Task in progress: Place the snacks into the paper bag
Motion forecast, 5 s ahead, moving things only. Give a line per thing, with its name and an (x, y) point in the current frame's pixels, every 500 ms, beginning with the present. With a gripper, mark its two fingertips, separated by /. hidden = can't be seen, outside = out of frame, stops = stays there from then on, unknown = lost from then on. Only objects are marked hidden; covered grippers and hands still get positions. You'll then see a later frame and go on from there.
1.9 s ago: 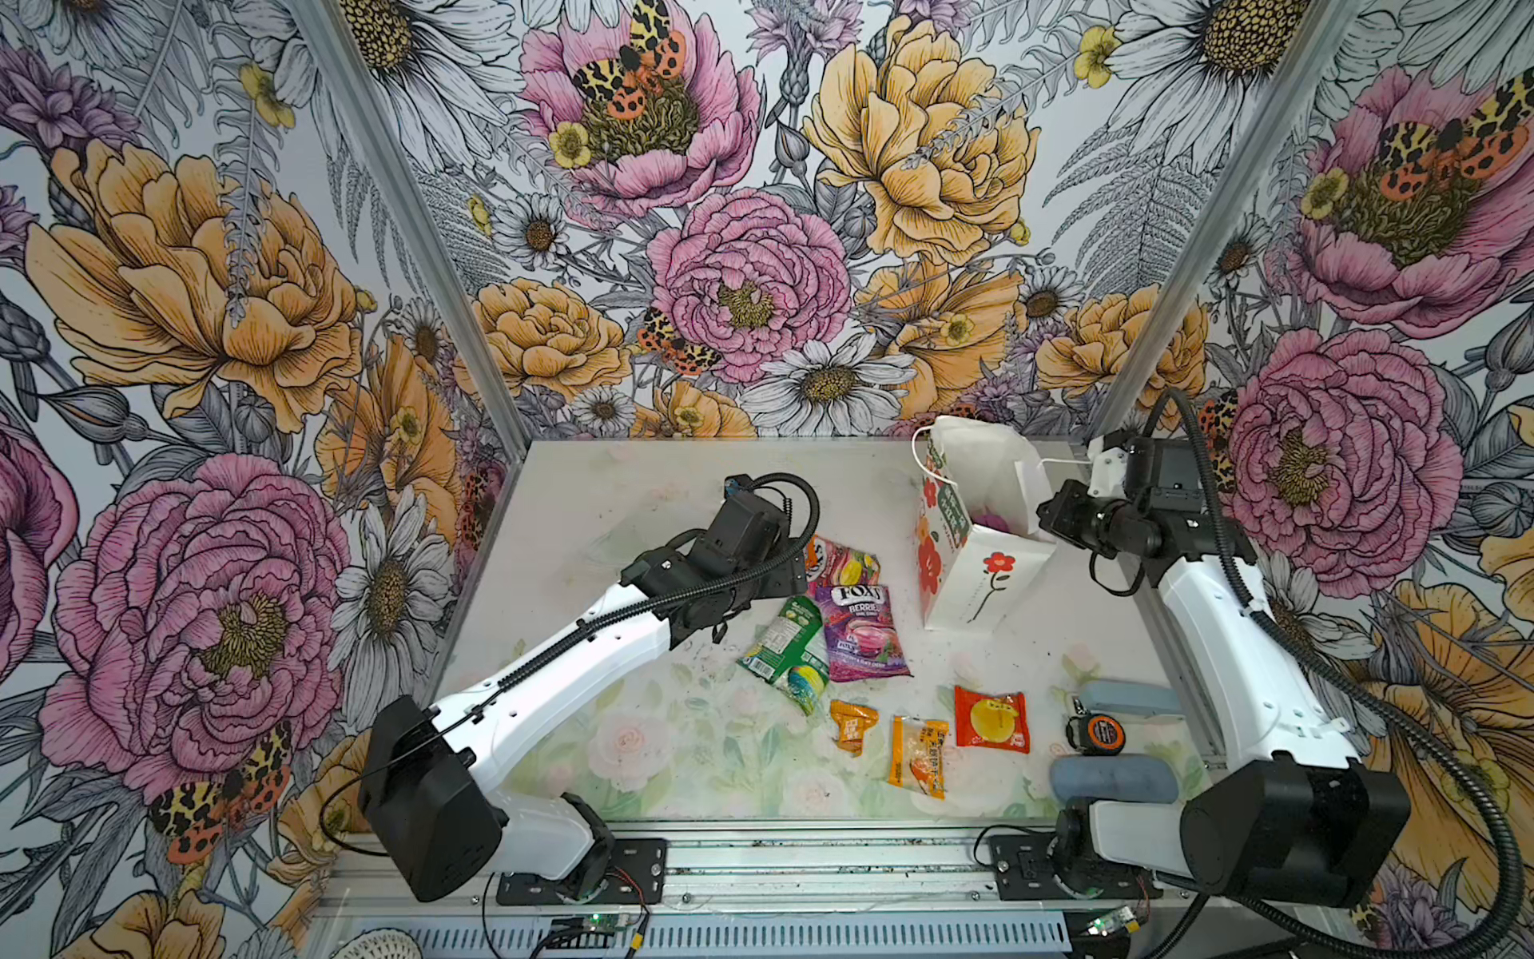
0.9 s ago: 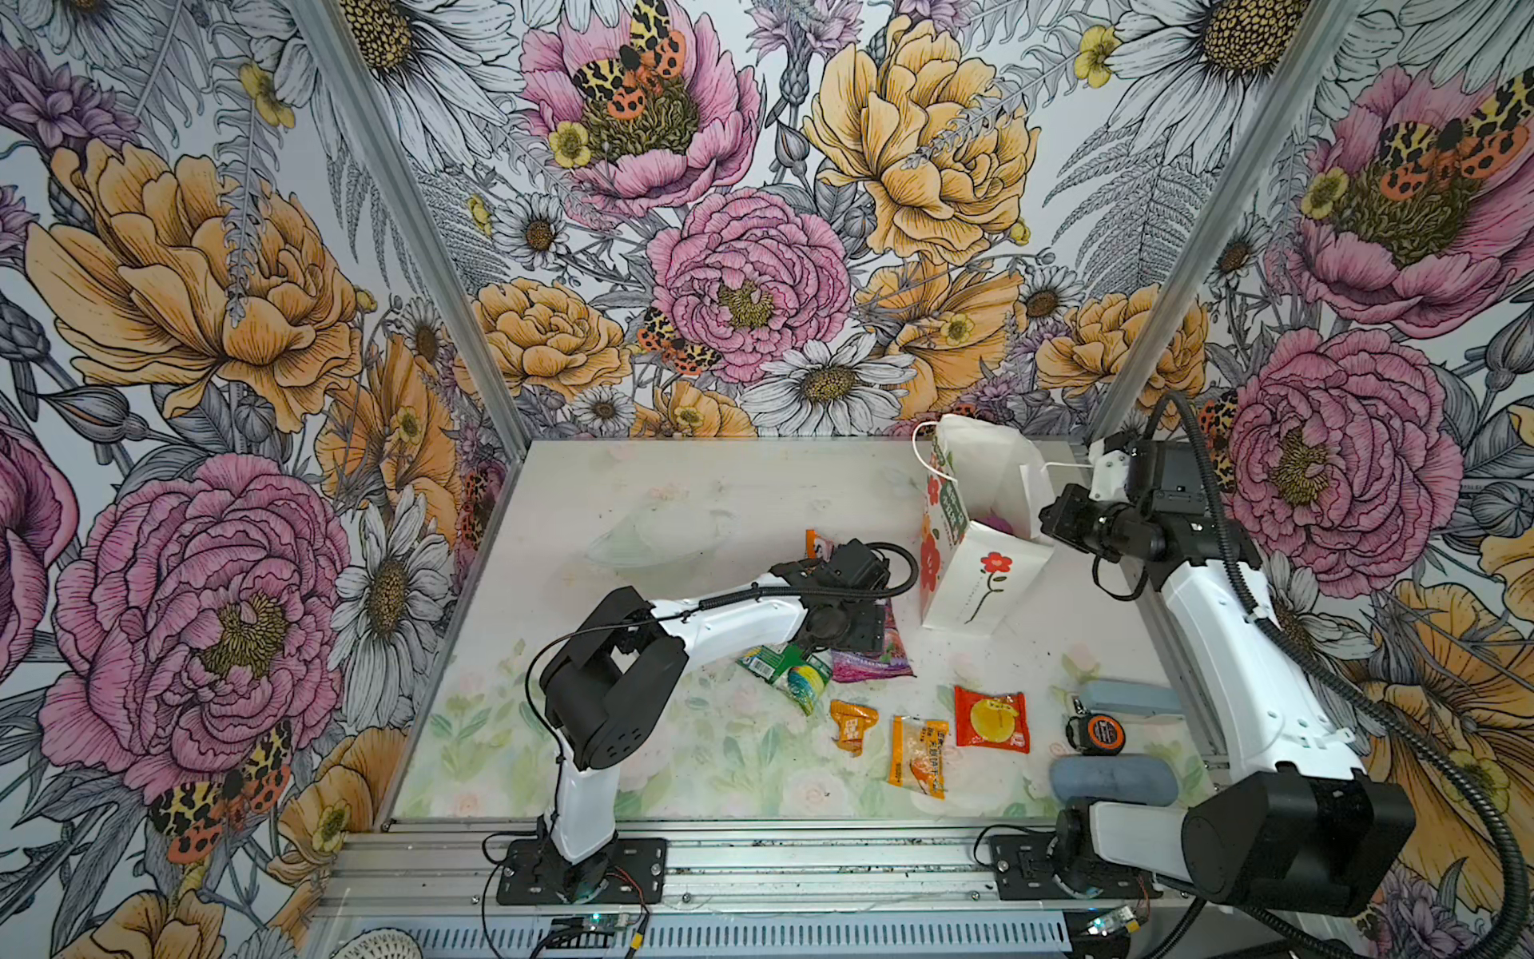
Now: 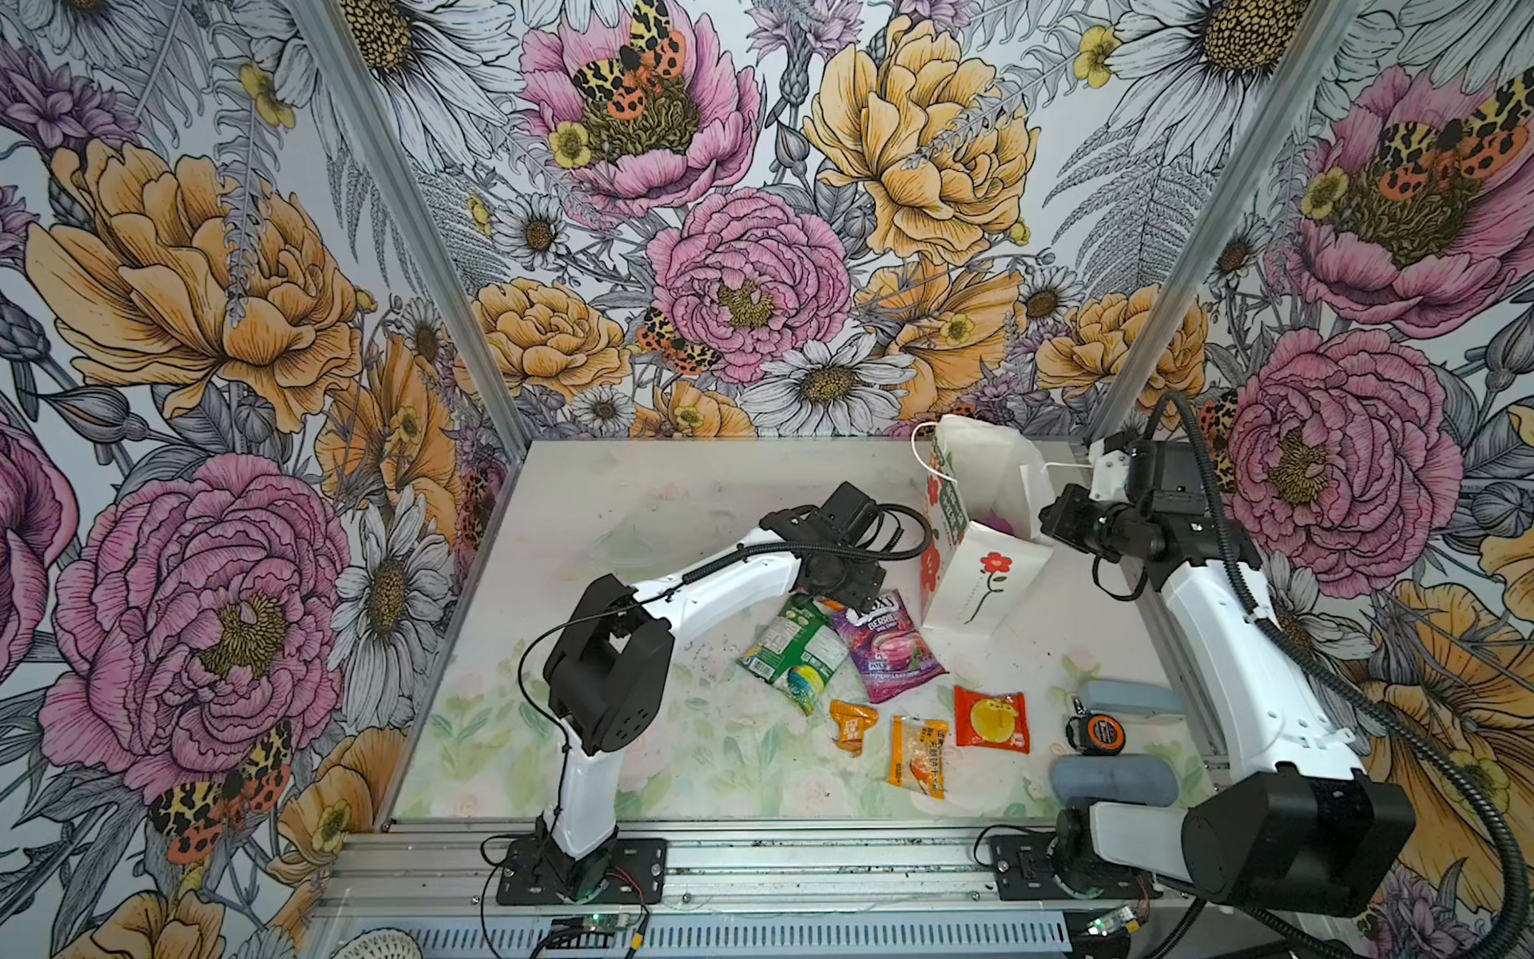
white paper bag with red flower: (983, 523) (983, 523) (983, 523) (978, 523) (973, 523) (967, 523) (957, 524) (941, 526) (929, 529) stops
purple snack pouch: (885, 645) (885, 645) (885, 645) (876, 639) (902, 593) (912, 525) (920, 473) (918, 467) (913, 485) (914, 500) (916, 513)
robot's left gripper: (831, 578)/(875, 596) (863, 603)/(890, 621) (872, 617)/(882, 624) (876, 617)/(877, 617) (888, 565)/(889, 565) (887, 526)/(888, 526) (898, 432)/(899, 432) (907, 426)/(908, 425) (898, 446)/(900, 445) (914, 461)/(915, 460) (936, 477)/(937, 476)
robot's right gripper: (1045, 514)/(1047, 515) (1045, 514)/(1047, 515) (1043, 514)/(1044, 515) (1040, 514)/(1042, 515) (1031, 512)/(1033, 512) (1025, 509)/(1027, 510) (1009, 506)/(1011, 507) (983, 502)/(984, 502) (967, 505)/(969, 506) stops

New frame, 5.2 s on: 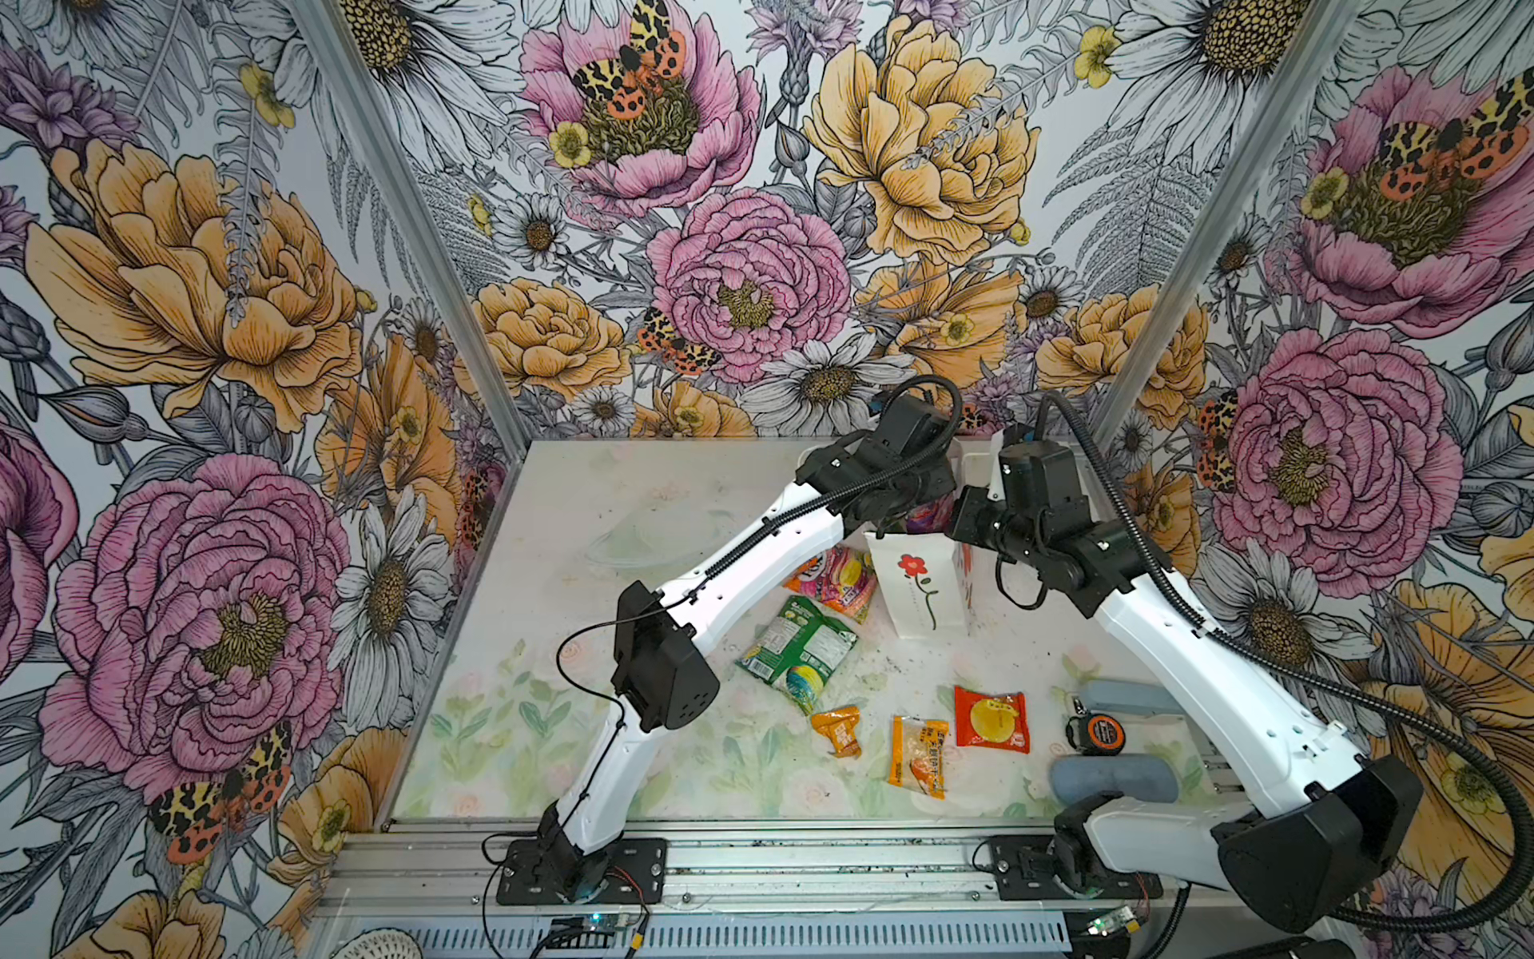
green snack pouch: (801, 652) (801, 652) (801, 652) (801, 652) (801, 652) (800, 653) (789, 652) (751, 642) stops
robot's left gripper: (935, 478)/(939, 477) (928, 487)/(959, 476) (894, 466)/(944, 455) (743, 512)/(795, 501) (725, 626)/(776, 619) (789, 665)/(839, 681) (777, 670)/(825, 687) (705, 662)/(754, 668) (709, 641)/(760, 641) (759, 622)/(807, 622) (747, 603)/(791, 598)
robot's right gripper: (956, 505)/(958, 505) (958, 504)/(960, 504) (974, 501)/(975, 502) (984, 504)/(986, 505) (987, 509)/(989, 510) (992, 514)/(994, 515) stops

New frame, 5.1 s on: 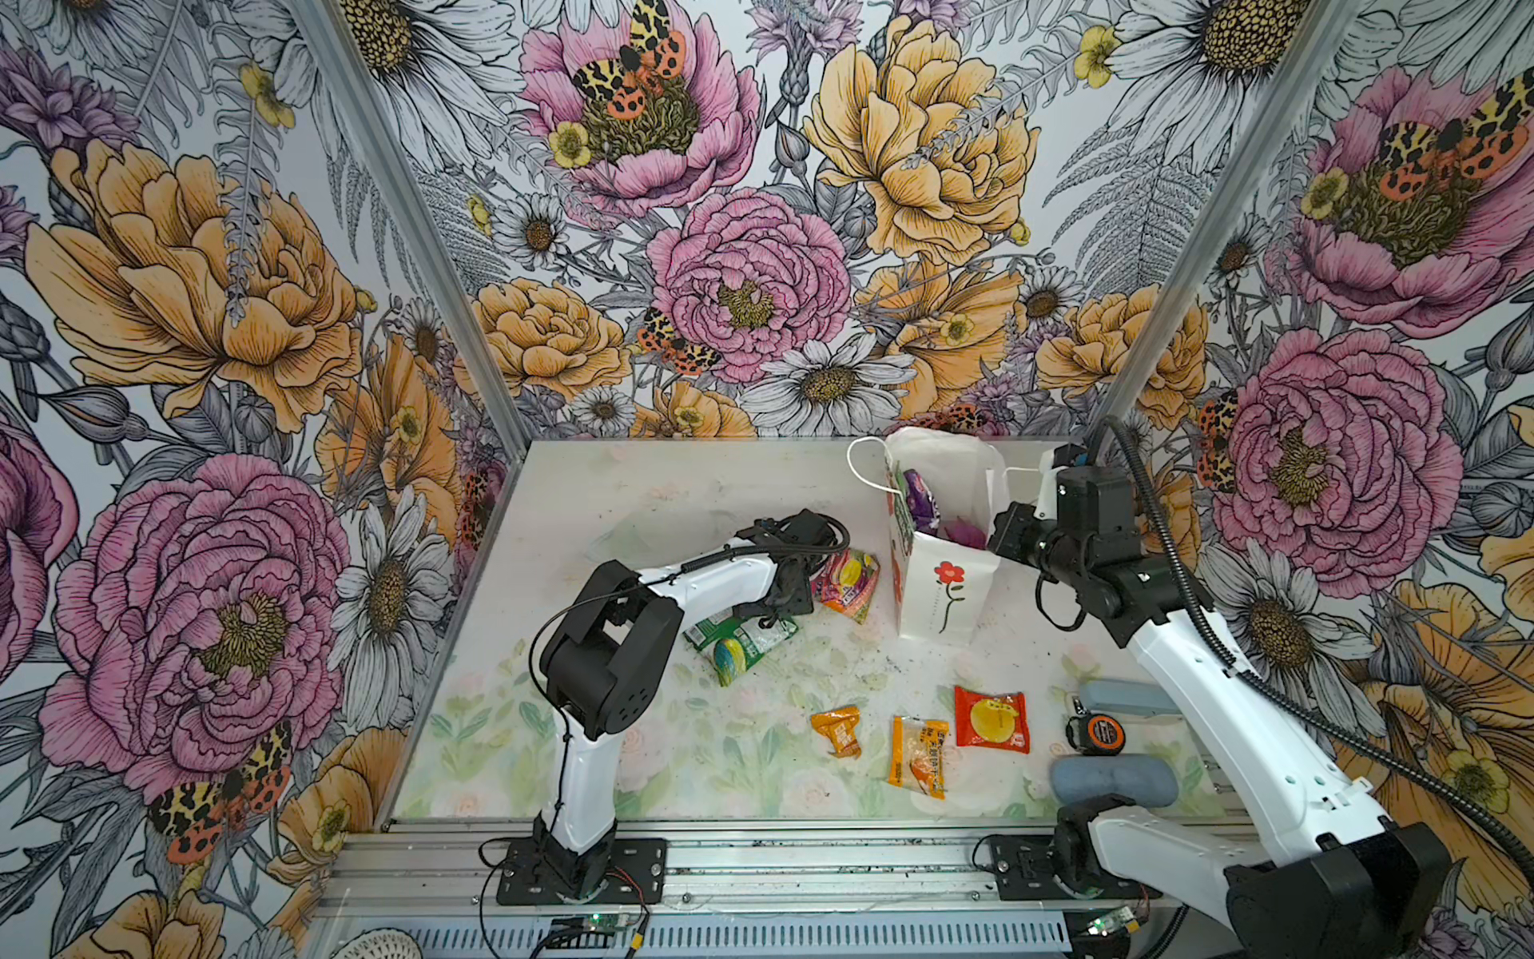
green snack pouch: (741, 638) (748, 661) (751, 677) (753, 678) (753, 678) (753, 673) (753, 659) (761, 632) (786, 597) (855, 542) (924, 488)
robot's left gripper: (749, 608)/(793, 603) (753, 660)/(800, 666) (757, 635)/(804, 639) (755, 673)/(799, 687) (749, 683)/(775, 694) (753, 683)/(760, 686) (752, 671)/(756, 672) (764, 642)/(769, 643) (776, 617)/(780, 617) (820, 547)/(825, 548) (912, 483)/(917, 483)

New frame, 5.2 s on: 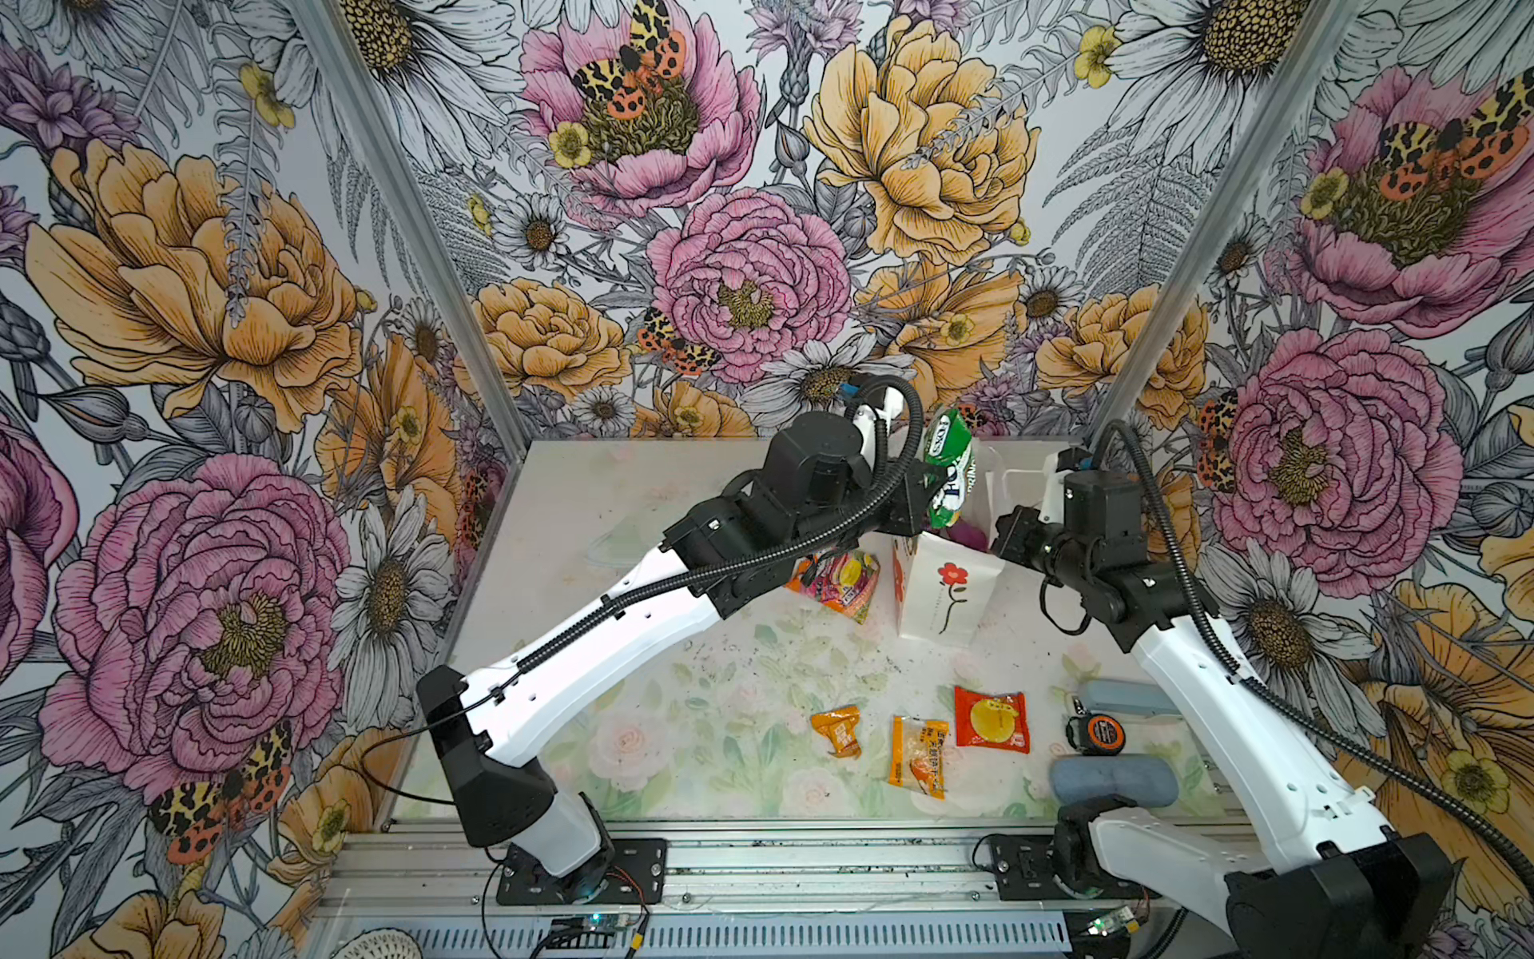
green snack pouch: (947, 470) (968, 465) (972, 481) (971, 496) (971, 500) (960, 520) stops
robot's left gripper: (940, 474)/(944, 474) (967, 467)/(972, 467) (970, 490)/(974, 489) (967, 499)/(971, 498) (968, 501)/(972, 500) (960, 503)/(974, 500) (951, 484)/(981, 482) (834, 470)/(875, 474) (727, 516)/(765, 506) (754, 551)/(793, 541) (783, 575)/(821, 568)

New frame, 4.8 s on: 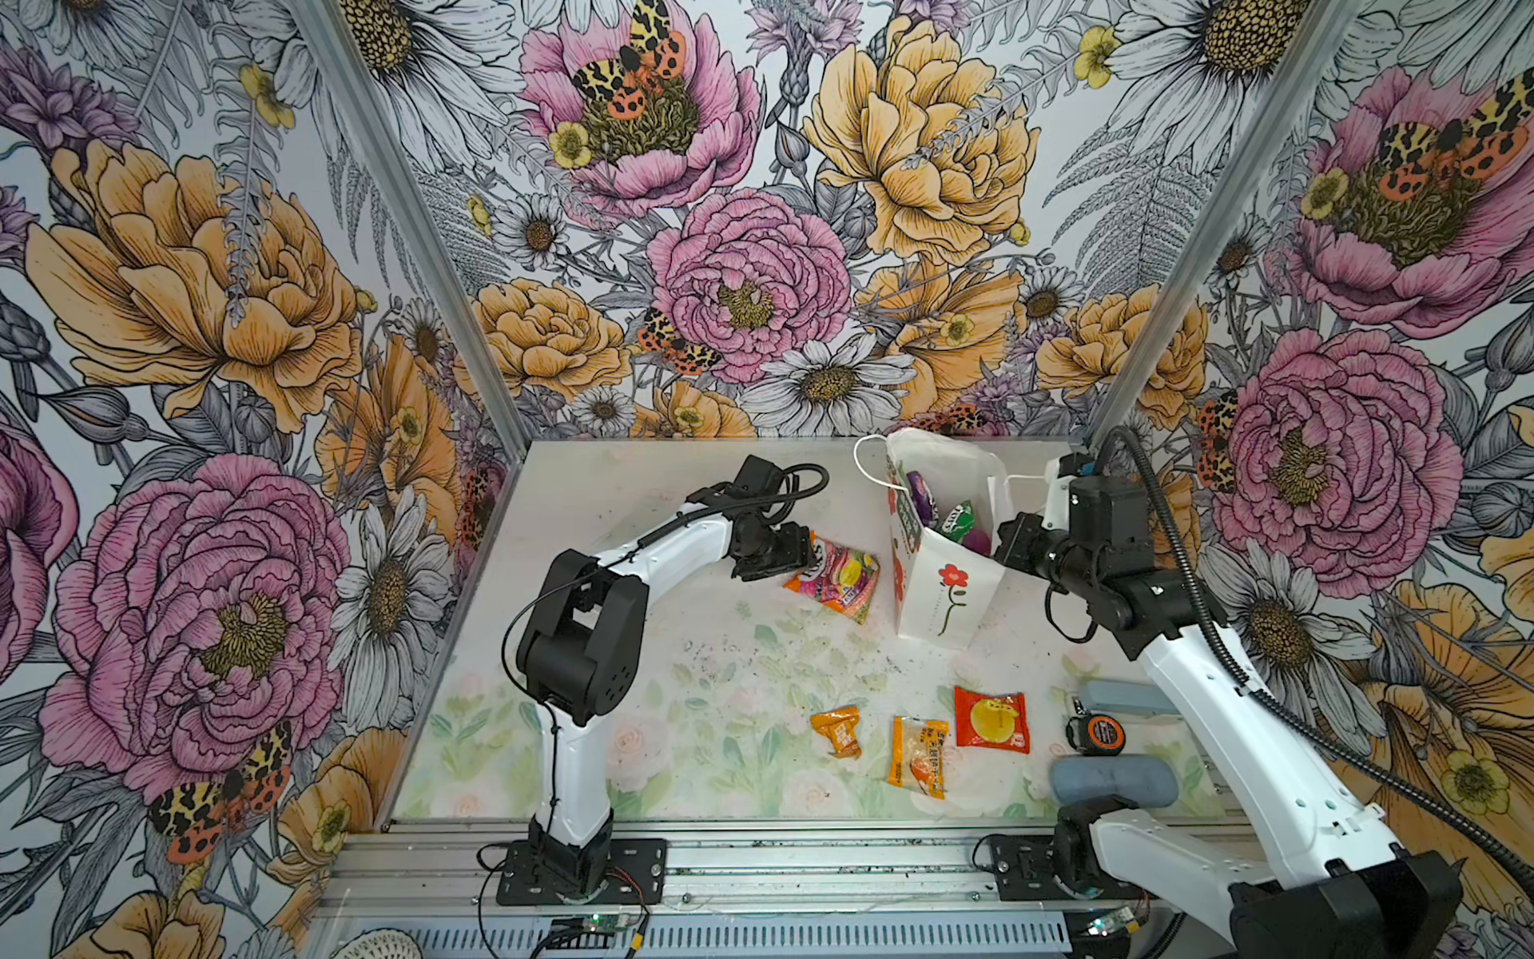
orange and pink snack pouch: (834, 575) (841, 575) (847, 575) (845, 579) (826, 589) (787, 596) (785, 577) (815, 537) (884, 504) (943, 479) (956, 474)
robot's left gripper: (777, 570)/(815, 562) (798, 590)/(832, 585) (815, 600)/(840, 597) (823, 610)/(827, 609) (808, 616)/(808, 616) (787, 597)/(788, 597) (773, 566)/(774, 566) (808, 522)/(809, 522) (873, 476)/(874, 477) (949, 450)/(950, 451) (981, 448)/(982, 449)

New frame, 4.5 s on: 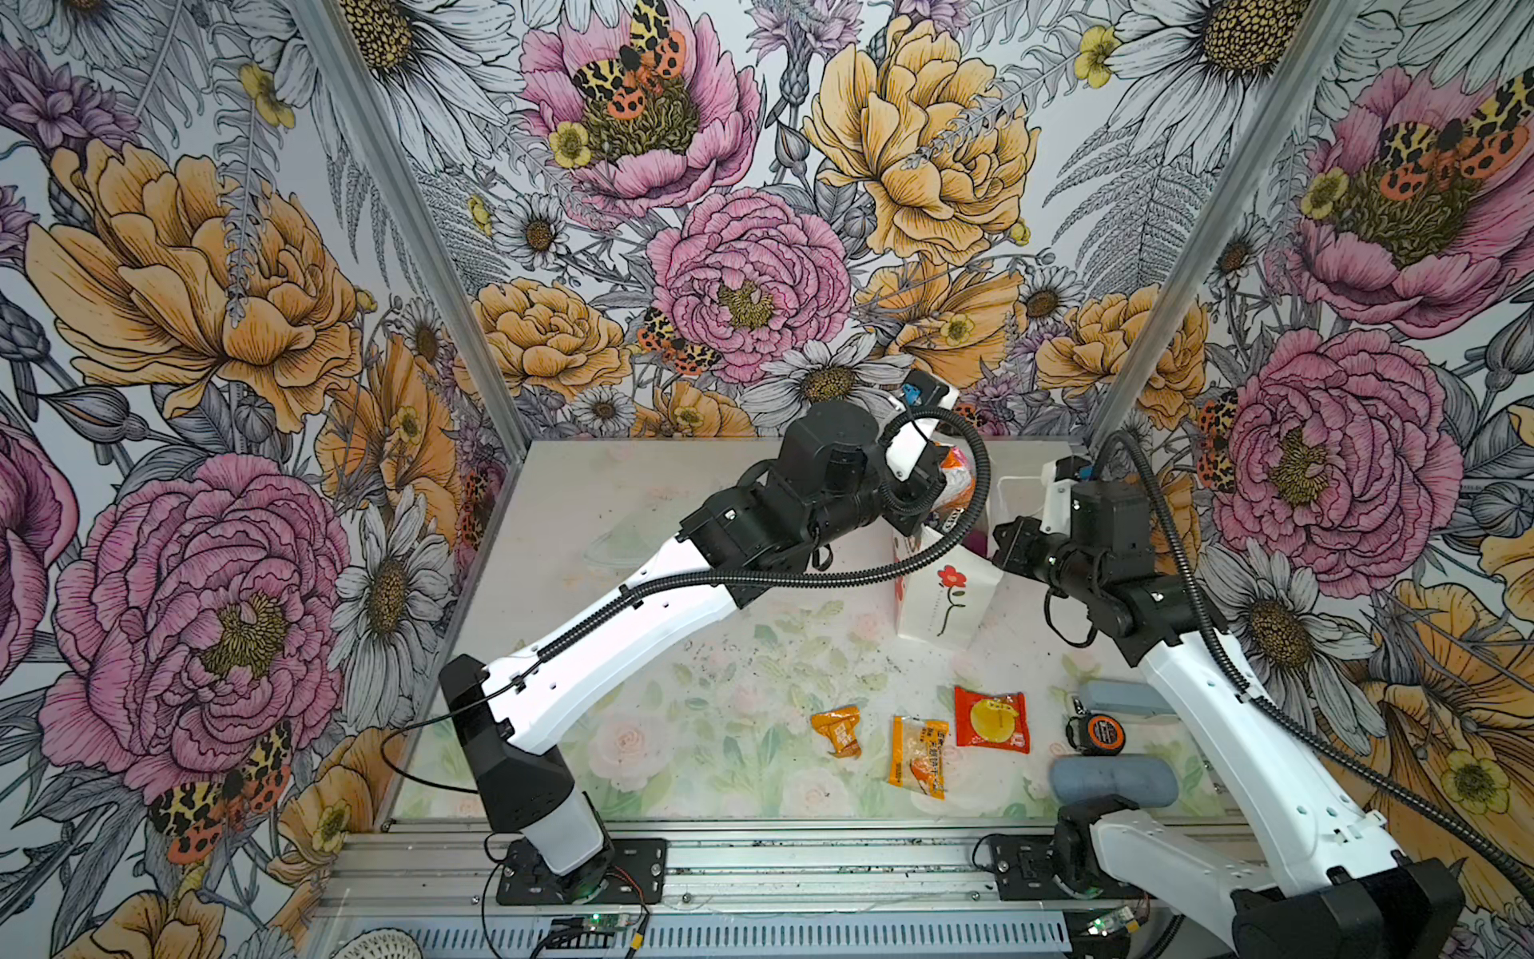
orange and pink snack pouch: (942, 479) (955, 474) (965, 473) (962, 494) (963, 508) (959, 508) (956, 508) (950, 504) (944, 503) (936, 501) (929, 498)
robot's left gripper: (944, 451)/(945, 452) (981, 446)/(982, 447) (979, 452)/(979, 453) (964, 473)/(964, 474) (991, 494)/(991, 495) (984, 489)/(985, 490) (965, 473)/(988, 502) (895, 439)/(951, 454) (857, 492)/(906, 497) (865, 498)/(908, 501) (873, 495)/(894, 495)
robot's right gripper: (996, 531)/(998, 532) (996, 531)/(998, 532) (996, 531)/(998, 531) (996, 531)/(998, 531) (998, 531)/(1000, 531) (999, 534)/(1001, 534) (999, 534)/(1001, 534) (999, 533)/(1000, 533) (985, 532)/(987, 532) (976, 534)/(978, 535) (964, 538)/(966, 538)

